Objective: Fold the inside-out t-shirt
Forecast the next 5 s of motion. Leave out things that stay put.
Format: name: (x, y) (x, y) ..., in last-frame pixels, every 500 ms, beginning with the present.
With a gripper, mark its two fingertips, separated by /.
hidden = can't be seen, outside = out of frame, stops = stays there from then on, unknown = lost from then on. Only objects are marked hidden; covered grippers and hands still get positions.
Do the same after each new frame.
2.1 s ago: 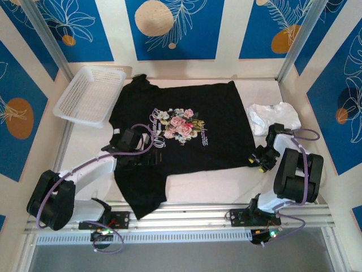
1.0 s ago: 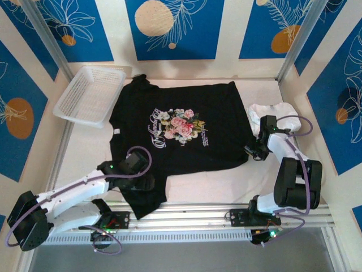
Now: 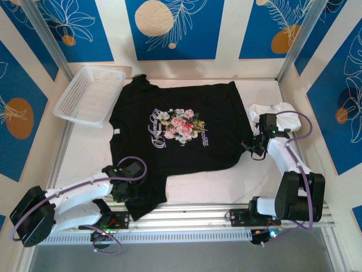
black t-shirt with floral print: (173, 137) (175, 129) (176, 127) (176, 132) (176, 136) (176, 137) (175, 132) (176, 134) (182, 138) stops
robot's left gripper: (126, 198)/(133, 197) (130, 189)/(130, 189) (114, 120)/(114, 120) (24, 79)/(24, 79) (81, 29)/(81, 29) (128, 74)/(140, 74) (123, 88)/(138, 84) (136, 129)/(149, 124) (133, 136)/(147, 131) (144, 144)/(158, 140) (146, 144)/(160, 140)
robot's right gripper: (243, 144)/(244, 145) (244, 143)/(244, 143) (254, 115)/(254, 115) (316, 97)/(317, 97) (291, 67)/(292, 67) (234, 82)/(239, 83) (223, 103)/(233, 105) (235, 132)/(244, 134) (238, 137)/(249, 141) (258, 157)/(267, 165) (254, 167)/(261, 173)

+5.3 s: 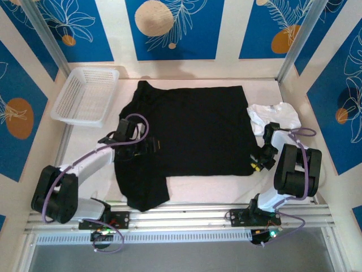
black t-shirt with floral print: (182, 138) (180, 138) (180, 138) (181, 136) (182, 128) (181, 119) (181, 118) (181, 118) (181, 119) (182, 128) (181, 131)
robot's left gripper: (143, 149)/(157, 146) (125, 181)/(142, 178) (124, 201)/(134, 199) (134, 194)/(134, 194) (123, 150)/(123, 150) (119, 127)/(119, 127) (122, 122)/(122, 122) (120, 118)/(128, 113) (128, 142)/(136, 136) (125, 157)/(133, 152) (123, 152)/(132, 146)
robot's right gripper: (255, 167)/(256, 168) (250, 156)/(250, 156) (247, 153)/(248, 153) (253, 157)/(254, 158) (256, 146)/(257, 146) (254, 129)/(254, 129) (247, 118)/(248, 118) (239, 115)/(246, 118) (235, 132)/(242, 133) (236, 149)/(244, 151) (224, 144)/(234, 145)

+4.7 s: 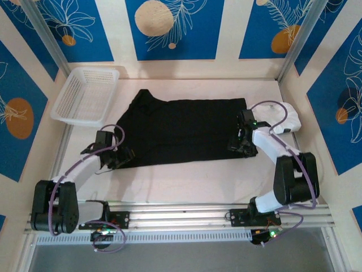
robot's left gripper: (123, 161)/(131, 156) (124, 152)/(132, 147) (124, 153)/(132, 148) (119, 151)/(127, 146) (117, 156)/(124, 150) (116, 157)/(124, 151) (115, 154)/(123, 148) (116, 157)/(123, 151) (122, 143)/(130, 138) (130, 137)/(137, 131) (128, 121)/(135, 116)
robot's right gripper: (233, 148)/(243, 150) (222, 144)/(231, 145) (220, 125)/(228, 125) (180, 134)/(189, 129) (139, 156)/(145, 147) (141, 152)/(142, 150) (145, 131)/(146, 130) (157, 117)/(162, 117) (164, 123)/(171, 122) (167, 126)/(175, 125) (170, 127)/(177, 126)

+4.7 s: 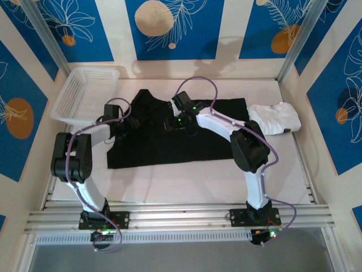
black t-shirt with floral print: (181, 131) (181, 131) (181, 131) (181, 131) (181, 131) (181, 131) (181, 131) (181, 131) (181, 136) (181, 142) (180, 149)
robot's left gripper: (130, 131)/(137, 126) (122, 119)/(129, 112) (126, 119)/(134, 114) (128, 117)/(135, 114) (132, 117)/(133, 116) (130, 116)/(130, 116) (126, 113)/(126, 113) (123, 116)/(129, 112) (131, 134)/(139, 130) (128, 145)/(136, 139) (126, 163)/(134, 156)
robot's right gripper: (168, 126)/(175, 125) (175, 127)/(183, 126) (165, 122)/(173, 121) (150, 117)/(158, 118) (153, 118)/(154, 118) (157, 119)/(157, 119) (158, 117)/(158, 117) (164, 117)/(169, 117) (204, 127)/(217, 128) (229, 137)/(239, 143) (230, 157)/(239, 165)

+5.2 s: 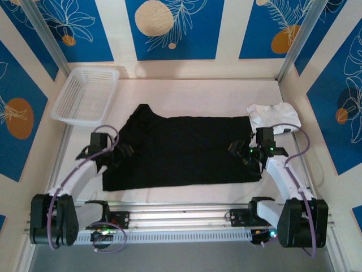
robot's left gripper: (121, 160)/(130, 153) (123, 130)/(132, 123) (127, 129)/(135, 122) (127, 117)/(136, 112) (133, 107)/(143, 104) (139, 106)/(140, 106) (136, 104)/(141, 103) (135, 107)/(144, 107) (147, 109)/(156, 111) (147, 111)/(152, 113) (148, 110)/(148, 110)
robot's right gripper: (232, 150)/(242, 158) (235, 116)/(247, 121) (237, 115)/(247, 117) (242, 116)/(243, 116) (240, 110)/(240, 110) (239, 112)/(240, 112) stops

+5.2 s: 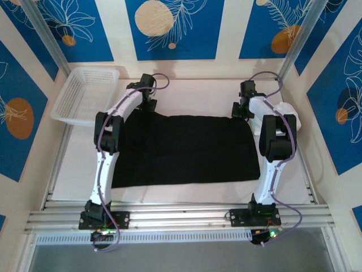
robot's left gripper: (148, 109)/(148, 109) (147, 107)/(152, 108) (148, 113)/(155, 114) (149, 113)/(151, 113) (149, 111)/(149, 111) (148, 111)/(149, 111) (147, 111)/(149, 111) (147, 111)/(148, 111) (145, 104)/(145, 104) (134, 106)/(134, 106) (119, 117)/(119, 117)
robot's right gripper: (239, 114)/(240, 114) (239, 113)/(240, 114) (239, 113)/(240, 114) (239, 114)/(239, 114) (239, 114)/(239, 114) (239, 114)/(239, 114) (239, 114)/(239, 114) (239, 114)/(239, 115) (240, 114)/(240, 114) (242, 112)/(243, 112) (250, 116)/(250, 116)

